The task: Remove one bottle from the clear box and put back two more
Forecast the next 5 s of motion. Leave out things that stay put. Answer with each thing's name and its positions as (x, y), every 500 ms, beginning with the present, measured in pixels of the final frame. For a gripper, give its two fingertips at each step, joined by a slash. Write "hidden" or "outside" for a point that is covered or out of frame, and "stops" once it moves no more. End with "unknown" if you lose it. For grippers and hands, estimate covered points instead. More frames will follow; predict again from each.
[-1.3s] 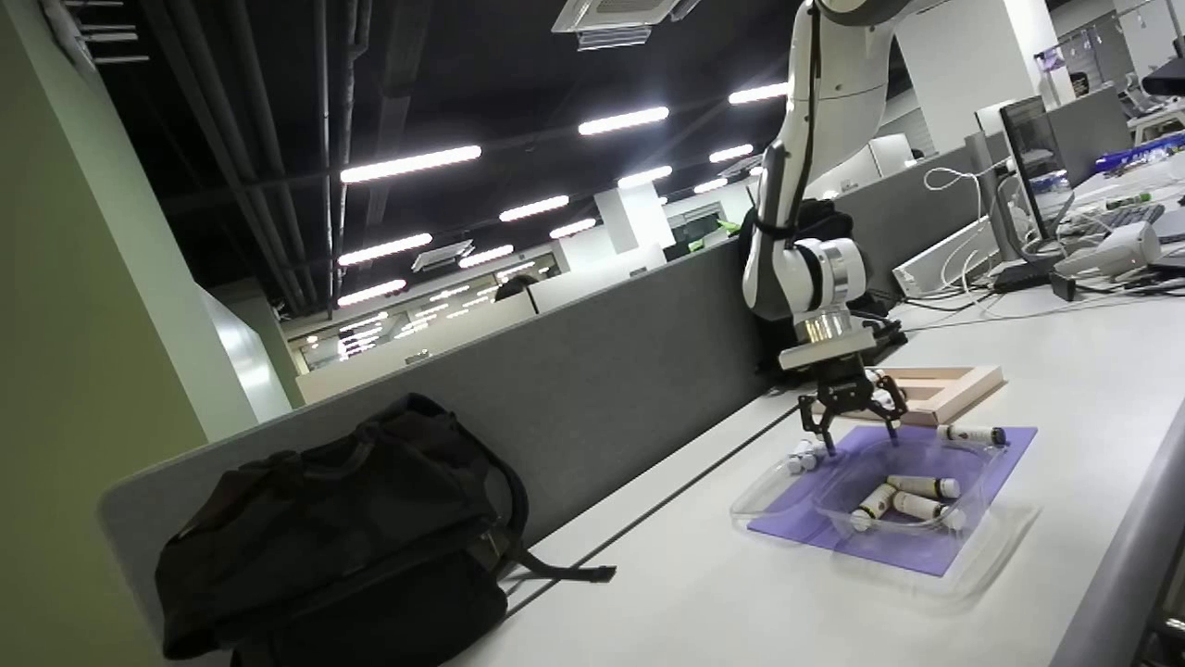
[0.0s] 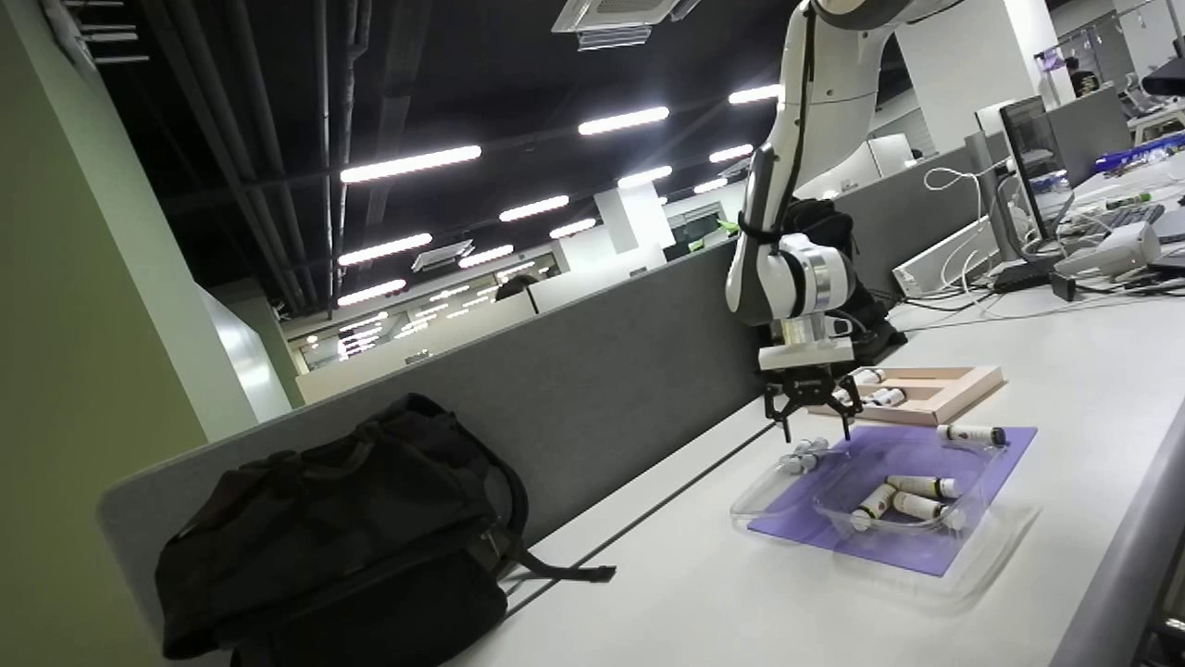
small white bottle: (815, 454) (815, 454) (815, 454) (818, 454) (821, 454) (824, 453) (825, 452) (828, 451) (836, 449) (846, 436) (857, 413)
gripper: (846, 439)/(792, 442) (846, 443)/(791, 446) (858, 441)/(803, 445) (865, 440)/(809, 446) (877, 439)/(821, 447) (878, 439)/(821, 447) (874, 442)/(818, 447) (877, 447)/(826, 452) (856, 448)/(833, 450) (858, 445)/(840, 447) (874, 405)/(855, 408)

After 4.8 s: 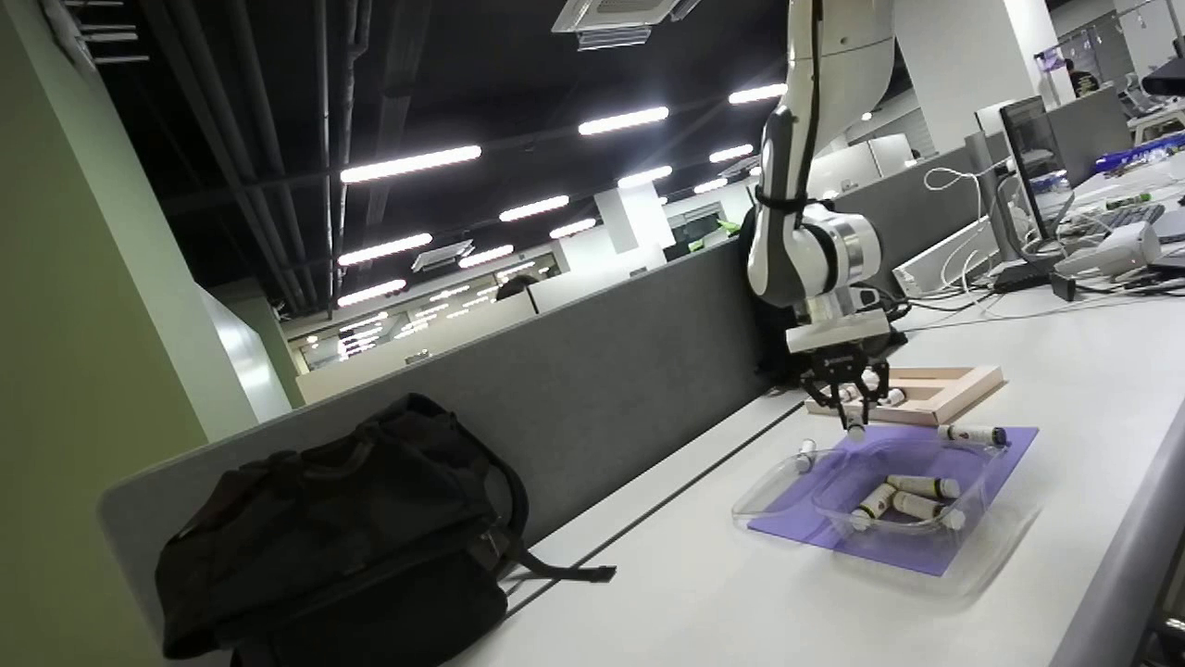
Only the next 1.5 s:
small white bottle: (854, 421) (863, 401) (877, 446) (893, 525)
gripper: (866, 425)/(848, 428) (880, 393)/(861, 399) (882, 446)/(862, 455) (889, 442)/(842, 464)

